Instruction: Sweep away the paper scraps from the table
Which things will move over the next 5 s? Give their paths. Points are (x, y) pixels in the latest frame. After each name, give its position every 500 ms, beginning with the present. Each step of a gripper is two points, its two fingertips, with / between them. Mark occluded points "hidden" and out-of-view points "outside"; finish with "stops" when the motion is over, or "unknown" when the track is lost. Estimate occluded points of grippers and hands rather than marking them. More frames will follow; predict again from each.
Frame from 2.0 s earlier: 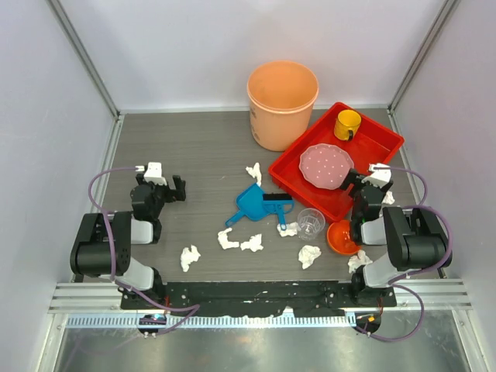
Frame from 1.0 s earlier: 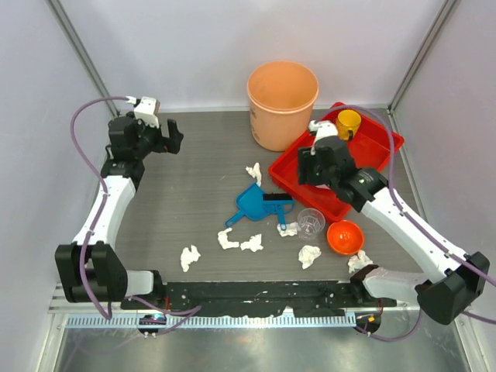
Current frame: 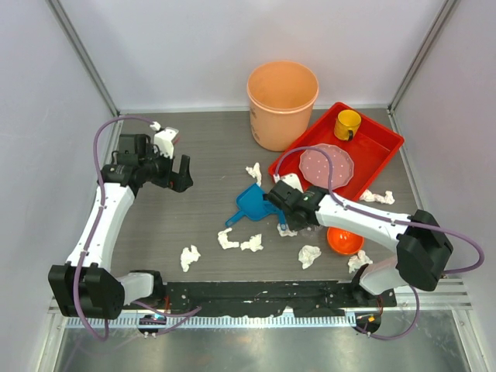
clear plastic cup: (311, 223) (295, 212) hidden (406, 207) stops
red tray: (336, 160) (336, 160) (336, 160) (336, 160) (336, 160) (336, 160) (336, 160) (337, 161) (340, 159) (347, 149) (348, 146)
pink dotted plate: (326, 166) (326, 166) (326, 166) (326, 166) (326, 166) (326, 166) (326, 166) (327, 166) (330, 164) (338, 154) (340, 150)
yellow mug: (347, 125) (347, 125) (347, 125) (347, 125) (347, 125) (347, 125) (347, 125) (347, 125) (349, 123) (354, 113) (355, 110)
blue hand brush: (279, 207) (279, 207) (279, 207) (279, 207) (279, 207) (279, 207) (279, 207) (279, 207) (281, 206) (288, 200) (288, 200)
robot's right gripper: (299, 224)/(300, 224) (285, 187)/(285, 187) (396, 166)/(396, 166) (404, 197)/(405, 197) (399, 198)/(409, 206) (372, 165)/(395, 174) (285, 200)/(297, 185) (301, 205)/(306, 195) (314, 201)/(315, 197) (325, 184)/(326, 180) (321, 178)/(331, 164)

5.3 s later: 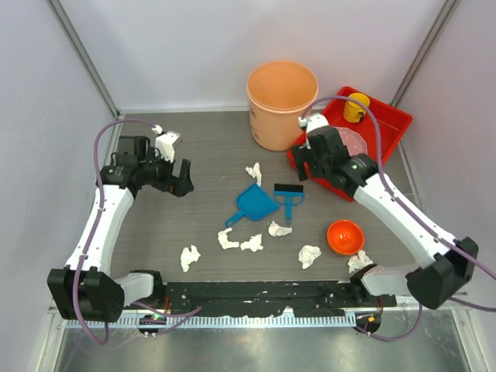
orange bowl: (345, 237) (344, 237) (350, 236) (373, 240) (396, 244) (413, 247) stops
robot's left gripper: (171, 177)/(193, 187) (172, 180)/(194, 190) (173, 179)/(195, 190) (178, 179)/(198, 192) (181, 186)/(200, 197) (182, 186)/(200, 197) (182, 185)/(201, 197) (227, 183)/(237, 205) (287, 203)/(285, 216) (289, 202)/(286, 213) (283, 202)/(282, 213)
robot's right gripper: (304, 169)/(330, 160) (317, 231)/(340, 232) (331, 229)/(332, 229) (366, 217)/(366, 217) (391, 228)/(391, 228) (406, 235)/(406, 236) (399, 218)/(414, 237) (395, 184)/(418, 200) (369, 175)/(393, 186) (361, 175)/(387, 182) (361, 175)/(387, 182)

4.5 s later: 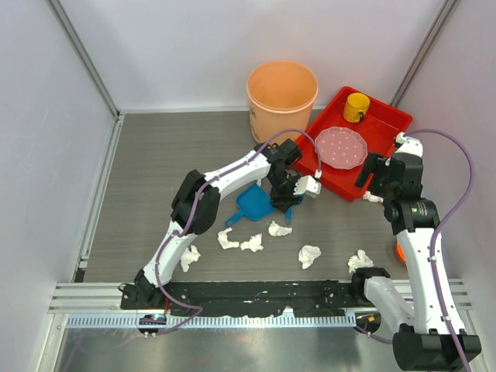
blue hand brush: (288, 200) (289, 198) (290, 195) (291, 195) (288, 193) (289, 188) (286, 176) (278, 188) (277, 194) (277, 195) (294, 183)
robot's left gripper: (288, 202)/(286, 213) (283, 202)/(282, 212) (286, 195)/(284, 206) (285, 194)/(283, 203) (281, 197)/(280, 201) (282, 198)/(282, 198) (286, 177)/(286, 177) (272, 197)/(272, 197) (270, 200)/(270, 200) (270, 200)/(270, 201) (266, 183)/(272, 198)
robot's right gripper: (361, 175)/(387, 182) (361, 175)/(387, 182) (360, 175)/(386, 182) (357, 175)/(383, 181) (357, 175)/(383, 181) (356, 172)/(383, 177) (328, 188)/(349, 170) (304, 206)/(307, 180) (290, 210)/(287, 192) (281, 202)/(280, 195) (290, 193)/(291, 191)

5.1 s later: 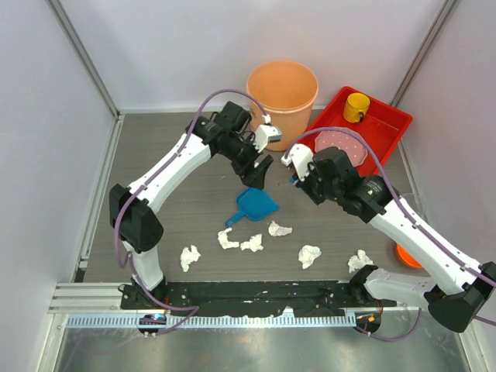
blue hand brush: (301, 178) (361, 192) (385, 192) (396, 182) (393, 181) (373, 196) (343, 216) (312, 217) (344, 203) (349, 229) (358, 241)
long twisted paper scrap: hidden hidden (381, 198) (381, 198) (380, 198) (377, 200) (350, 217) (311, 226) stops
robot's left gripper: (256, 173)/(265, 189) (230, 193)/(240, 209) (224, 197)/(234, 213) (223, 195)/(231, 211) (222, 196)/(231, 212) (222, 195)/(230, 211) (221, 191)/(229, 208) stops
robot's right gripper: (304, 188)/(306, 186) (383, 181)/(385, 182) (383, 182)/(385, 182) (400, 166)/(402, 167) (399, 169)/(400, 170) (379, 190)/(381, 191) (349, 203)/(351, 204) (314, 201)/(316, 201) (341, 194)/(343, 193) (345, 230)/(345, 228) (354, 241)/(354, 239)

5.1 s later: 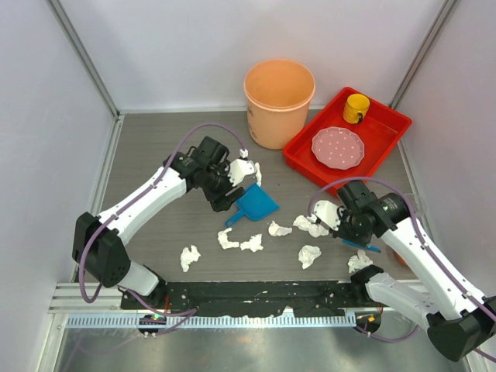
blue hand brush: (360, 243) (354, 254) (314, 213) (312, 187) (318, 193) (325, 195) (325, 198) (299, 188) (219, 223) (190, 239) (214, 220)
blue dustpan: (254, 205) (254, 205) (254, 205) (254, 205) (254, 205) (254, 205) (254, 207) (226, 180) (173, 164) (157, 176) (169, 193)
crumpled paper scrap: (189, 257) (189, 257) (189, 257) (189, 257) (189, 257) (189, 257) (189, 257) (189, 257) (189, 257) (200, 248) (220, 232)
bent paper scrap: (227, 239) (227, 239) (227, 239) (227, 239) (227, 239) (227, 239) (227, 239) (227, 239) (227, 239) (231, 239) (237, 238)
crumpled paper scrap: (359, 261) (360, 265) (321, 235) stops
long twisted paper scrap: (311, 226) (311, 226) (302, 209) (301, 208) (301, 208) (301, 208) (301, 208) (301, 208) (301, 208) hidden hidden
robot's left gripper: (221, 191)/(229, 208) (221, 192)/(229, 209) (221, 192)/(229, 209) (222, 194)/(229, 211) (237, 211)/(247, 225) (230, 214)/(240, 227) (232, 220)/(232, 220) (218, 198)/(219, 199) (149, 186)/(151, 187) (129, 205)/(131, 205) (145, 212)/(147, 213)
robot's right gripper: (354, 241)/(354, 239) (346, 251)/(346, 249) (312, 211)/(313, 209) (315, 183)/(317, 181) (321, 190)/(323, 189) (330, 193)/(332, 192) (330, 195)/(332, 195) (322, 188)/(324, 187) (209, 219)/(210, 218) (182, 242)/(184, 241) (227, 214)/(229, 213)

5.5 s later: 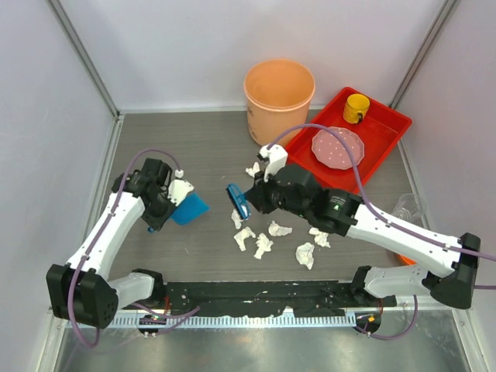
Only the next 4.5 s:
blue hand brush: (239, 201) (254, 214) (256, 202) (254, 198) (252, 192) (253, 196) (249, 212) (244, 218) (249, 198) (271, 184)
blue dustpan: (182, 210) (188, 241) (202, 237) (207, 234) (211, 233) (214, 239) (221, 242) (226, 237) (226, 218) (222, 218)
crumpled paper scrap: (239, 216) (239, 216) (239, 216) (231, 222) (220, 228) (215, 238) (220, 243) (223, 240) (219, 222) (217, 224)
bent paper scrap: (243, 237) (243, 237) (243, 237) (244, 239) (245, 241) (244, 241) (239, 237) (233, 229) (229, 213) (230, 214)
crumpled paper scrap: (263, 246) (263, 246) (263, 245) (263, 245) (263, 245) (260, 246) (253, 249) (247, 240) (245, 208) (245, 207)
robot's left gripper: (158, 226)/(159, 228) (158, 251)/(159, 253) (174, 243)/(175, 245) (185, 233)/(185, 234) (191, 232)/(192, 234) (185, 251)/(185, 253) (194, 251)/(194, 253) (199, 245)/(200, 247) (200, 231)/(201, 232) (192, 236)/(193, 238)
robot's right gripper: (247, 195)/(249, 194) (259, 208)/(261, 207) (258, 195)/(260, 194) (236, 202)/(238, 201) (237, 195)/(238, 194) (264, 201)/(266, 201) (254, 225)/(255, 225) (243, 211)/(245, 210) (250, 186)/(252, 186) (269, 187)/(271, 186)

